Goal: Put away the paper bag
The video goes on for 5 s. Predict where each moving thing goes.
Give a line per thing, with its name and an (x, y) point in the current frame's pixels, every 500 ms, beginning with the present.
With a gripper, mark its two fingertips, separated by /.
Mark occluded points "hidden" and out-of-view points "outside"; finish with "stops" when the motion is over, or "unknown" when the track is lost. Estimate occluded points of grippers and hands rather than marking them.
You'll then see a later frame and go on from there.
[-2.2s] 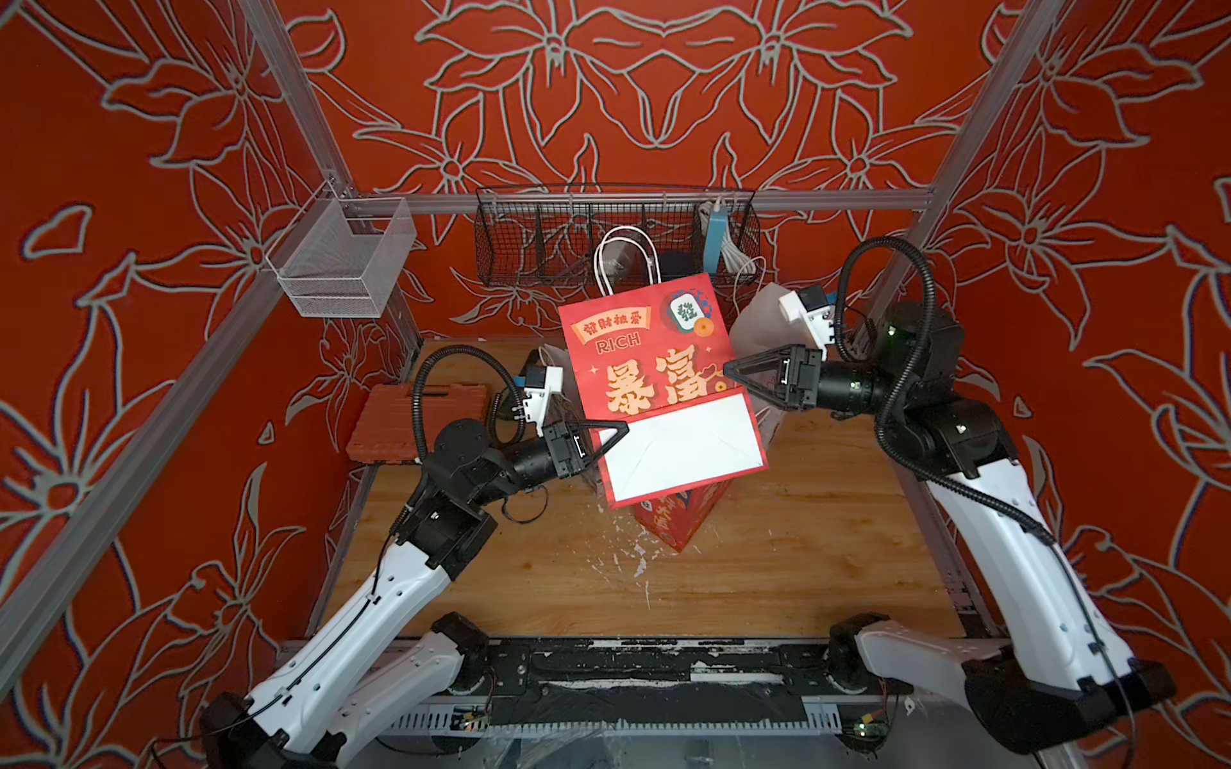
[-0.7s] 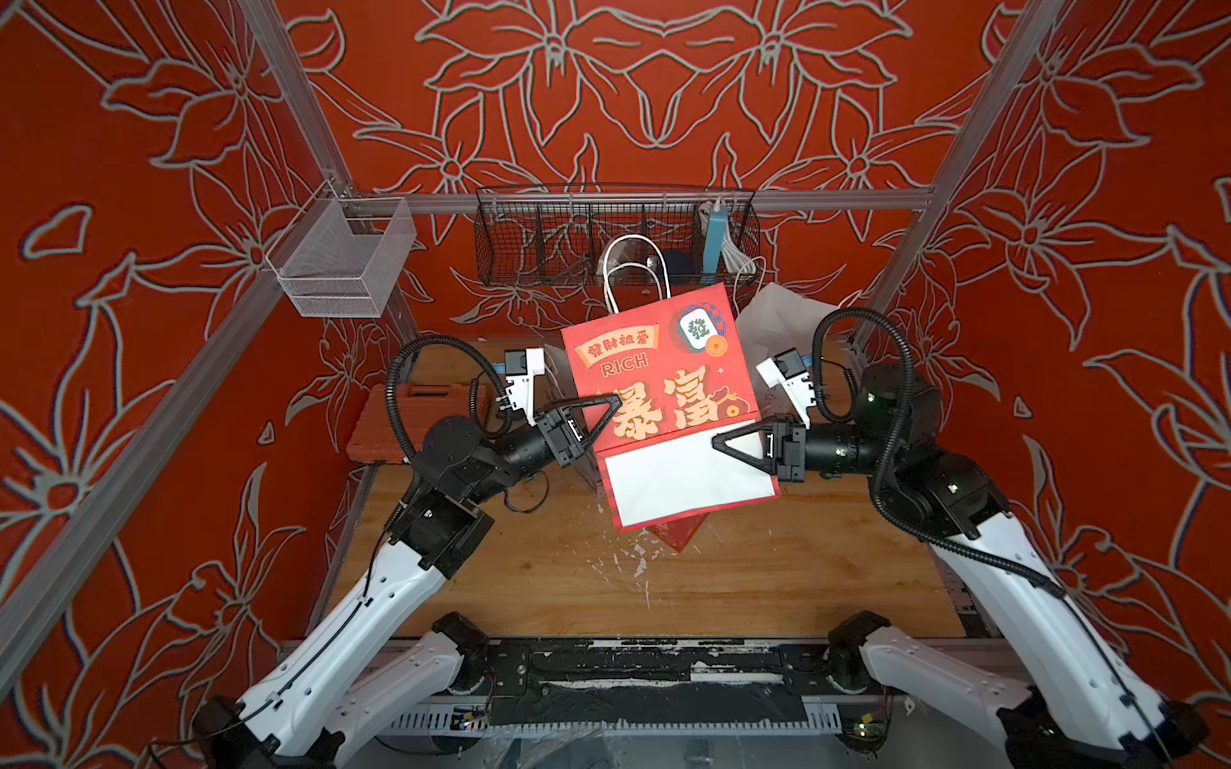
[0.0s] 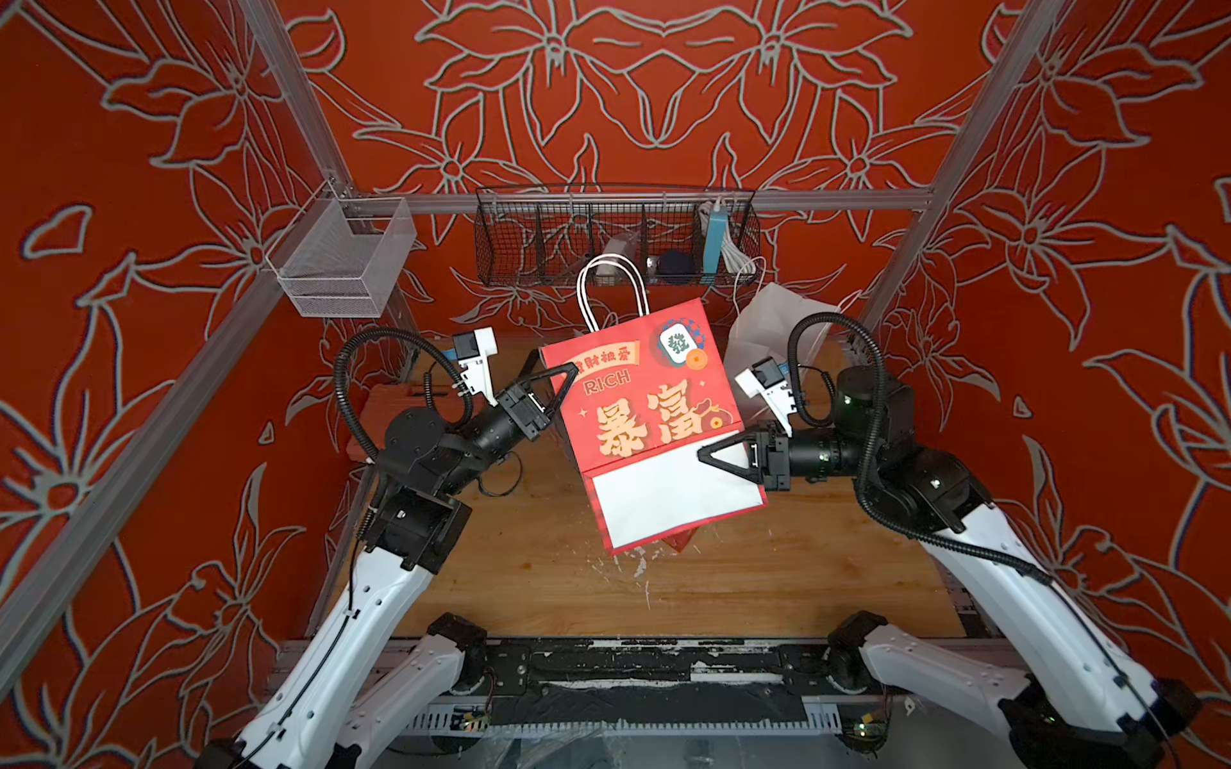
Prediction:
red paper bag with gold characters: (652, 425) (629, 421) (593, 439) (536, 490) (510, 514) (509, 525) stops
robot's left gripper: (570, 365)/(571, 365) (546, 353)/(550, 351) (361, 382)/(415, 363) (367, 463)/(425, 439) (382, 499)/(434, 474) (393, 500)/(443, 476) (435, 490)/(483, 472) (525, 463)/(559, 463) (613, 475)/(644, 501) (637, 480)/(672, 516) (698, 418)/(749, 459)
robot's right gripper: (700, 457)/(701, 456) (688, 461)/(688, 461) (615, 452)/(615, 452) (537, 517)/(537, 517) (520, 547)/(520, 547) (524, 540)/(551, 541) (559, 540)/(592, 532) (672, 539)/(696, 516) (770, 476)/(802, 465) (794, 453)/(829, 455) (834, 473)/(868, 478)

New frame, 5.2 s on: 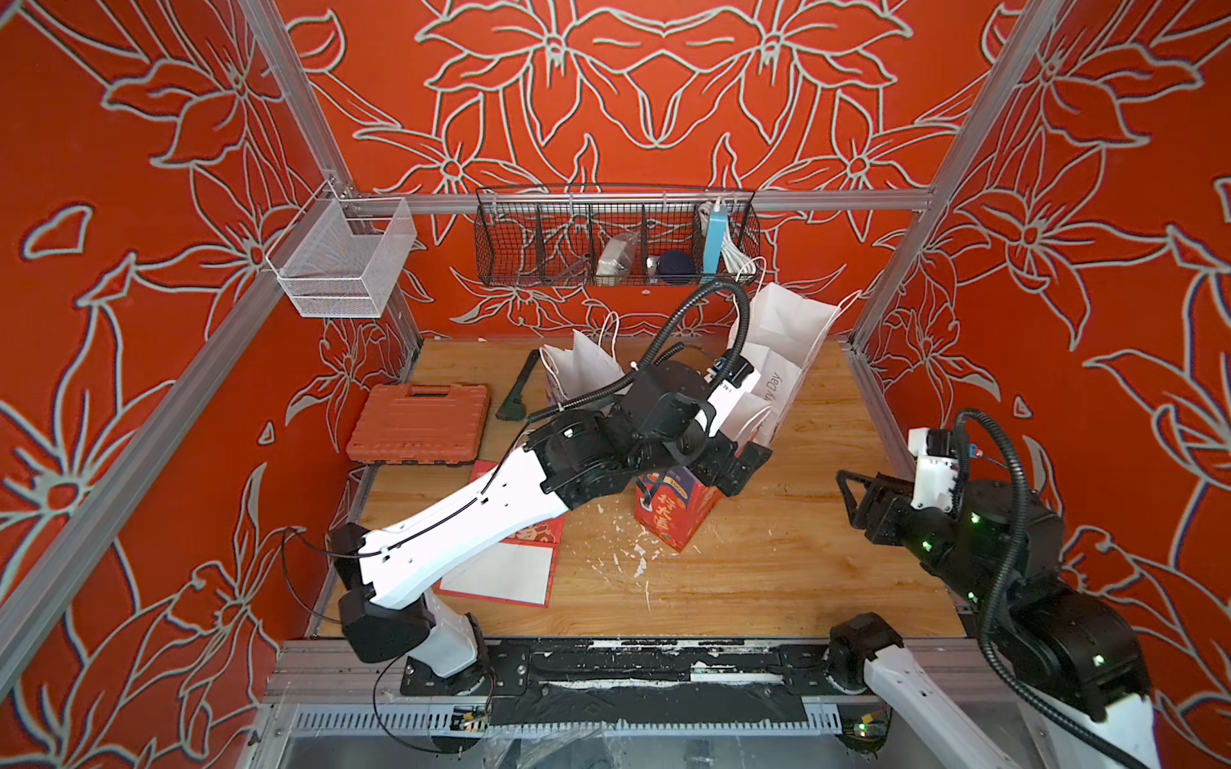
red paper bag with gold characters: (696, 461) (696, 461) (696, 461) (685, 504) (683, 520) (685, 523) (685, 523) (685, 518) stops
robot's left gripper: (716, 409)/(767, 452) (746, 414)/(770, 435) (755, 424)/(756, 425) (695, 449)/(696, 451) (669, 460)/(686, 499) (566, 475)/(599, 516) (582, 526)/(617, 563) (612, 509)/(636, 537) (607, 515)/(630, 540) (599, 518)/(623, 538) (615, 525)/(636, 546)
robot's right gripper: (840, 471)/(875, 477) (849, 469)/(884, 474) (849, 473)/(885, 478) (807, 496)/(842, 482) (763, 517)/(784, 503) (781, 511)/(806, 494) (781, 519)/(809, 505) (754, 554)/(776, 543) (720, 544)/(740, 524) (702, 553)/(720, 529) (708, 542)/(727, 519)

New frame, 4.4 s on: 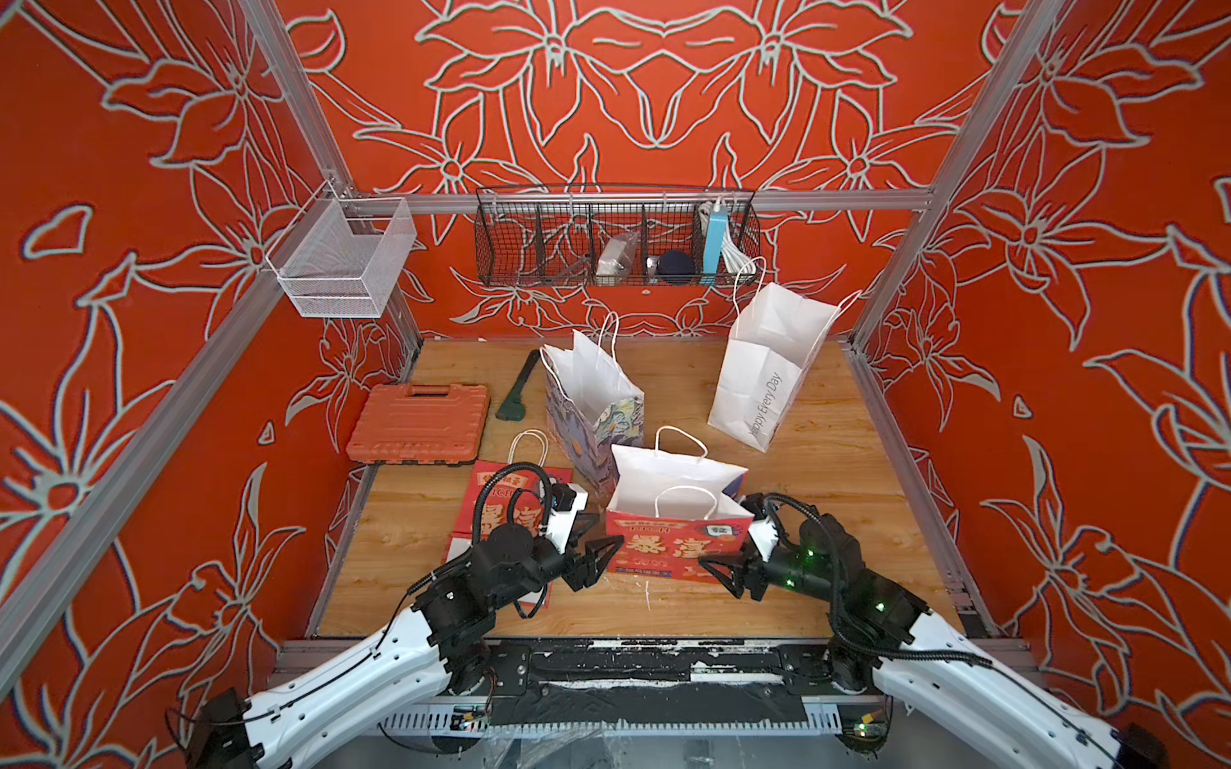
robot's left gripper: (599, 517)/(622, 538) (611, 522)/(631, 542) (603, 532)/(630, 551) (632, 516)/(649, 543) (616, 511)/(630, 530) (607, 509)/(620, 522) (607, 509)/(620, 521) (607, 510)/(619, 521) (606, 508)/(618, 518) (595, 497)/(616, 514) (610, 490)/(628, 545)
robot's right gripper: (701, 557)/(718, 533) (710, 542)/(729, 519) (705, 542)/(723, 520) (699, 547)/(713, 524) (698, 548)/(713, 524) (732, 530)/(762, 487) (724, 532)/(748, 478) (707, 521)/(721, 468) (705, 527)/(710, 494) (708, 508)/(708, 508) (739, 528)/(739, 528)

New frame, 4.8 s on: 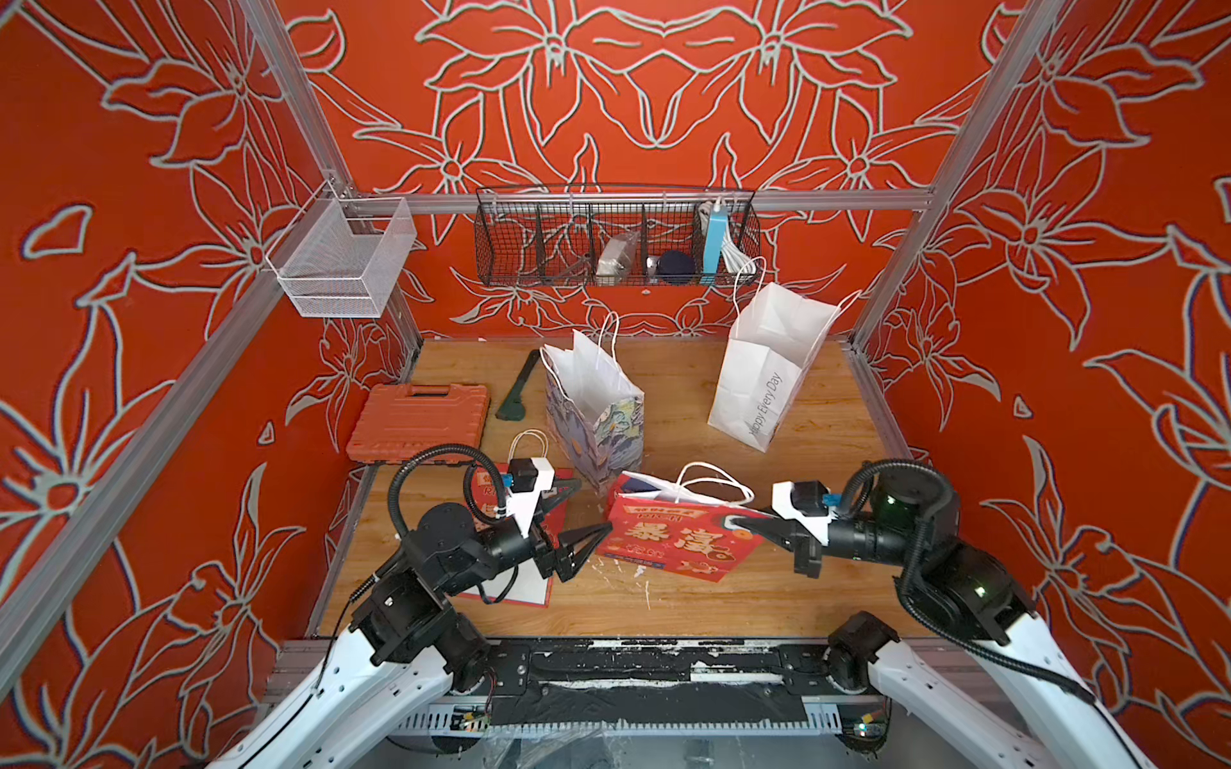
red paper bag with gold characters: (679, 527) (677, 553) (672, 551) (669, 526) (669, 522) (668, 520) (669, 519) (671, 511) (673, 501) stops
robot's left gripper: (583, 483)/(611, 525) (637, 511)/(642, 544) (631, 505)/(631, 506) (622, 480)/(623, 481) (620, 483)/(620, 484) (619, 481)/(619, 482) (611, 462)/(611, 463) (610, 472)/(616, 488) (609, 486)/(615, 524) (608, 508)/(610, 532) (609, 523)/(610, 543)
robot's right gripper: (733, 517)/(733, 517) (738, 536)/(738, 536) (742, 554)/(743, 512) (725, 527)/(737, 490) (710, 478)/(728, 440) (701, 461)/(701, 461) (703, 464)/(703, 464) (706, 459)/(706, 458) (710, 448)/(710, 448) (716, 437)/(716, 436) (715, 436)/(714, 436)

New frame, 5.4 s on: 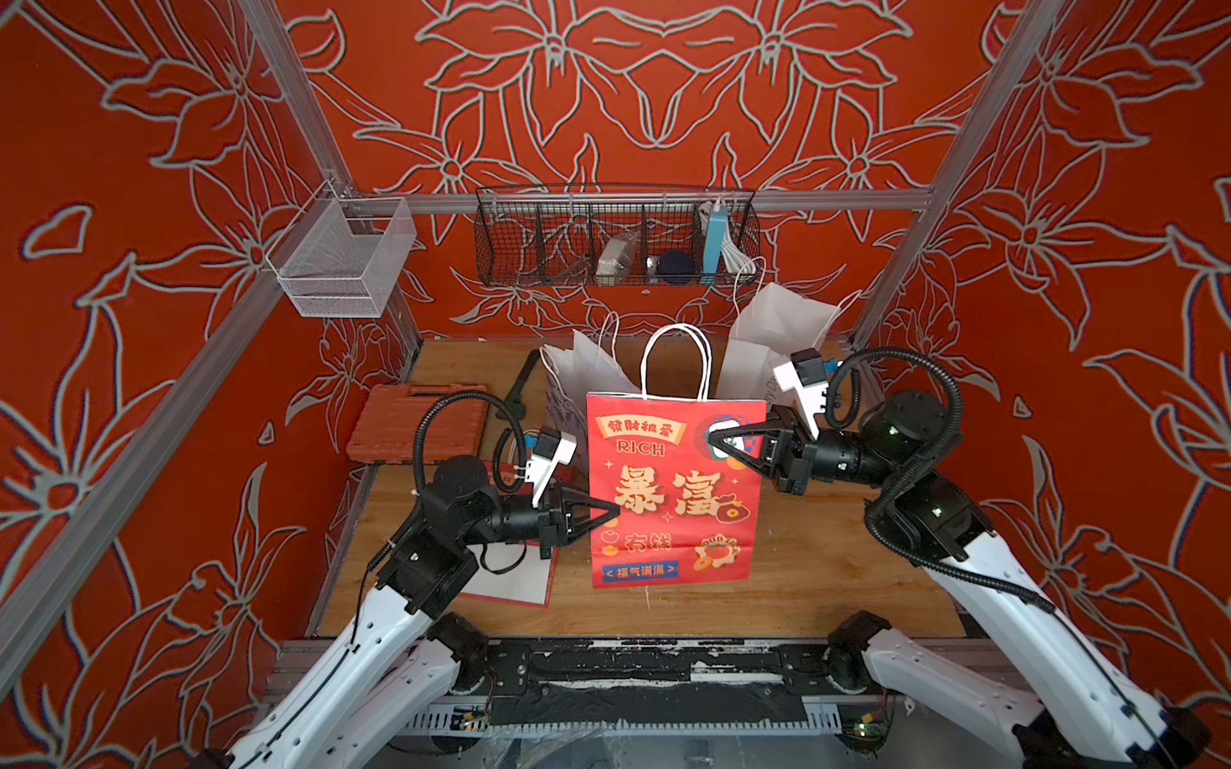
red paper bag with gold characters: (675, 490) (669, 481) (671, 478) (679, 490) (680, 480) (681, 469) (684, 484) (684, 498) (683, 508) (667, 490) (633, 456)
robot's left gripper: (617, 509)/(617, 510) (612, 502)/(613, 503) (615, 508)/(615, 509) (617, 513)/(617, 514) (620, 481)/(622, 499) (624, 498)/(624, 499) (623, 507)/(623, 508) (622, 519)/(622, 520) (622, 527)/(622, 528) (616, 514)/(616, 515) (598, 485)/(599, 486)
robot's right gripper: (711, 437)/(711, 436) (740, 528)/(746, 481) (732, 534)/(742, 484) (732, 530)/(726, 488) (725, 505)/(725, 505) (720, 501)/(719, 494) (724, 477)/(724, 476) (729, 458)/(730, 453) (731, 448)/(736, 431) (744, 456)/(770, 415) (724, 495)/(748, 461)

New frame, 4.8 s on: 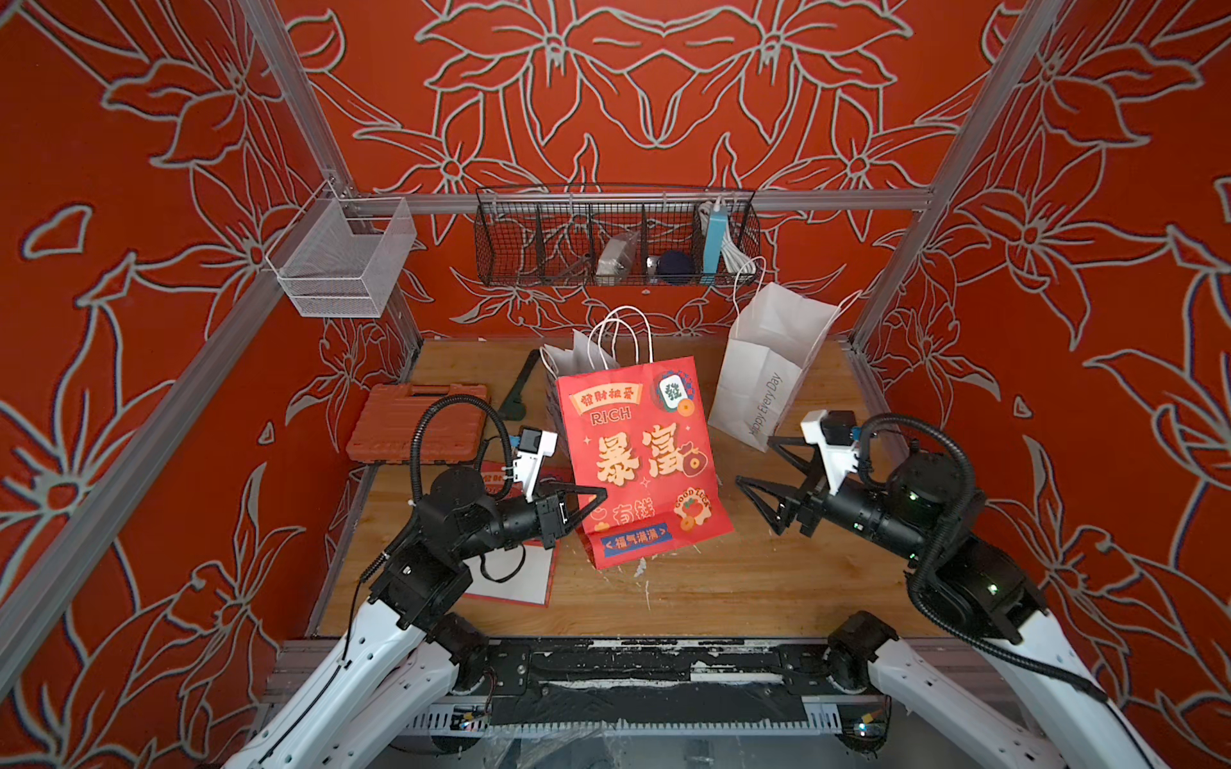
red paper bag with gold characters: (642, 461) (619, 448) (619, 454) (619, 454) (618, 454) (619, 454) (632, 455) (644, 463) (652, 481) (658, 477) (683, 458)
robot's left gripper: (604, 493)/(605, 493) (592, 481)/(593, 481) (594, 485)/(594, 485) (593, 484)/(594, 484) (593, 483)/(593, 483) (593, 487)/(594, 487) (601, 498)/(601, 498) (603, 509)/(603, 509) (606, 526)/(606, 528) (605, 527)/(605, 528) (538, 478)/(560, 495)
robot's right gripper: (736, 478)/(765, 442) (701, 551)/(712, 498) (636, 554)/(632, 504) (601, 556)/(594, 524) (593, 541)/(592, 537) (627, 558)/(627, 521) (720, 521)/(744, 475) (706, 543)/(731, 493) (689, 532)/(701, 489) (689, 514)/(689, 513) (700, 512)/(700, 511)

